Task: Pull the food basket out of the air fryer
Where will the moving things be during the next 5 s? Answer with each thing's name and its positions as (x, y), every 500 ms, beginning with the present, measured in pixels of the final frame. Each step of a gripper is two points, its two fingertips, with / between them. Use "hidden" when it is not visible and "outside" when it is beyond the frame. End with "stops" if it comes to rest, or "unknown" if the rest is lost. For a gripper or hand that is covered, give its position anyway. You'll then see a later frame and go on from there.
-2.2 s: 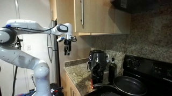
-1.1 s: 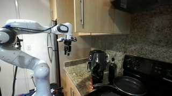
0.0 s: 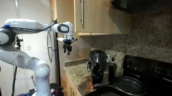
gripper: (69, 55)/(65, 53) (78, 51)/(74, 50) (77, 52)/(73, 50) (79, 49)/(74, 48) (77, 40)/(71, 40) (76, 48)/(70, 46) (76, 54)/(71, 52) (76, 54)/(71, 51) (79, 53)/(74, 52) (79, 53)/(74, 52) (80, 57)/(75, 56)

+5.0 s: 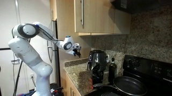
gripper: (80, 57)/(75, 56) (81, 57)/(77, 56) (84, 58)/(80, 56) (85, 58)/(82, 57) (90, 58)/(88, 56) (90, 60)/(88, 58) (90, 60)/(88, 58) (89, 60)/(87, 58) (88, 62)/(86, 59) stops

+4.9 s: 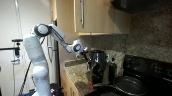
gripper: (88, 61)/(86, 58) (87, 61)/(86, 59) (87, 61)/(86, 58) (88, 61)/(87, 58) (90, 63)/(89, 60) (89, 64)/(89, 60) (89, 65)/(89, 61) (89, 61)/(89, 58) (88, 62)/(88, 58) (89, 63)/(89, 59) (89, 63)/(89, 60)

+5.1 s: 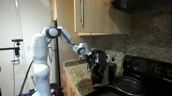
gripper: (89, 63)/(90, 60) (90, 64)/(90, 60) (88, 64)/(88, 60) (80, 59)/(80, 55) (76, 58)/(76, 54) (76, 58)/(76, 54) (79, 59)/(80, 55) (79, 60)/(80, 56) (77, 62)/(78, 59) (81, 60)/(82, 57) (84, 59)/(85, 55)

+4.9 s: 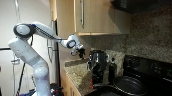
gripper: (84, 59)/(85, 55) (84, 59)/(85, 55) (82, 60)/(82, 57) (85, 57)/(85, 54) (86, 56)/(85, 52) (82, 55)/(82, 52) (84, 55)/(83, 52) (85, 54)/(84, 51) (82, 55)/(83, 52) (82, 55)/(83, 52) (83, 57)/(84, 54)

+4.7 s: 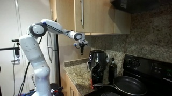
gripper: (82, 55)/(83, 52) (85, 62)/(86, 59) (87, 63)/(88, 60) (87, 62)/(88, 59) (87, 62)/(88, 59) (87, 62)/(88, 59) (86, 62)/(87, 59) (85, 63)/(86, 60) (86, 62)/(87, 59) (86, 62)/(87, 59) (85, 63)/(87, 59)

